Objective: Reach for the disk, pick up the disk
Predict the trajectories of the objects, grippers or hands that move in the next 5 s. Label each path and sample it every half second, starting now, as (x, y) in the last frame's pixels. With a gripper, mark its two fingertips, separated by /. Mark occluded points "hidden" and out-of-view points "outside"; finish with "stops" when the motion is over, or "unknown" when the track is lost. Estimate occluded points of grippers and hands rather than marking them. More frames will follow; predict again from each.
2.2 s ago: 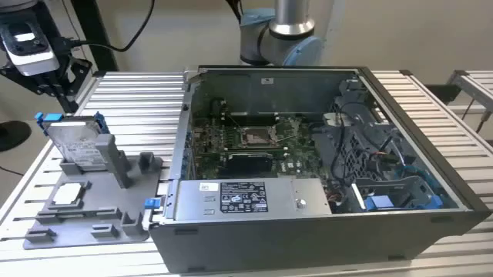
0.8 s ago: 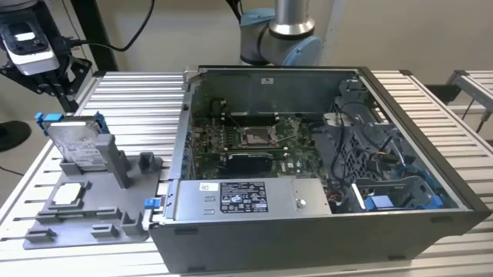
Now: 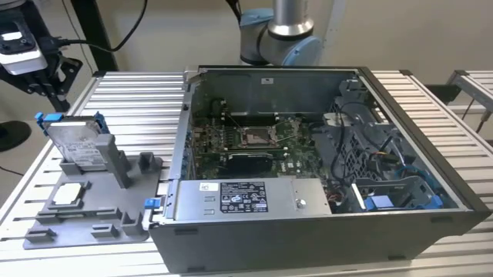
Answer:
black two-finger gripper: (61, 111)/(65, 110) (57, 111)/(61, 110) (52, 111)/(57, 110) (48, 111)/(53, 110) (44, 112)/(49, 110) stops

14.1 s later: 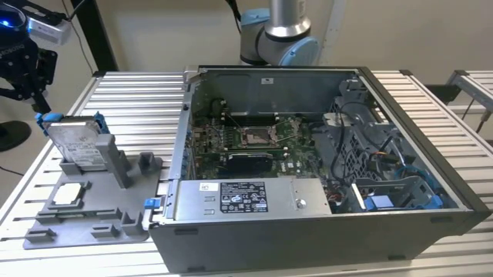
black two-finger gripper: (43, 113)/(48, 111) (44, 113)/(48, 110) (44, 112)/(48, 110) (44, 112)/(48, 109) (45, 111)/(48, 109) (45, 111)/(48, 109) (45, 111)/(48, 108) (45, 110)/(48, 108) (43, 111)/(49, 107) (40, 113)/(51, 104) (37, 115)/(54, 102)

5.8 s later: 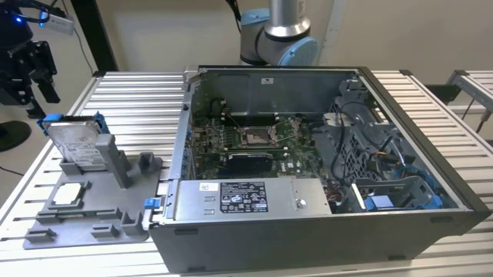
black two-finger gripper: (38, 118)/(54, 102) (38, 118)/(54, 102) (38, 119)/(55, 103) (39, 119)/(55, 104) (39, 120)/(56, 105) (40, 122)/(56, 106) (41, 123)/(57, 107) (42, 124)/(57, 108) stops

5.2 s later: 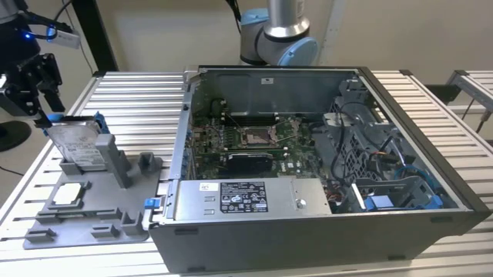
black two-finger gripper: (44, 127)/(59, 112) (46, 129)/(61, 114) (49, 132)/(63, 117) (51, 134)/(65, 119) (53, 137)/(67, 121) (55, 138)/(69, 123) (56, 140)/(70, 125) (58, 142)/(71, 127) stops

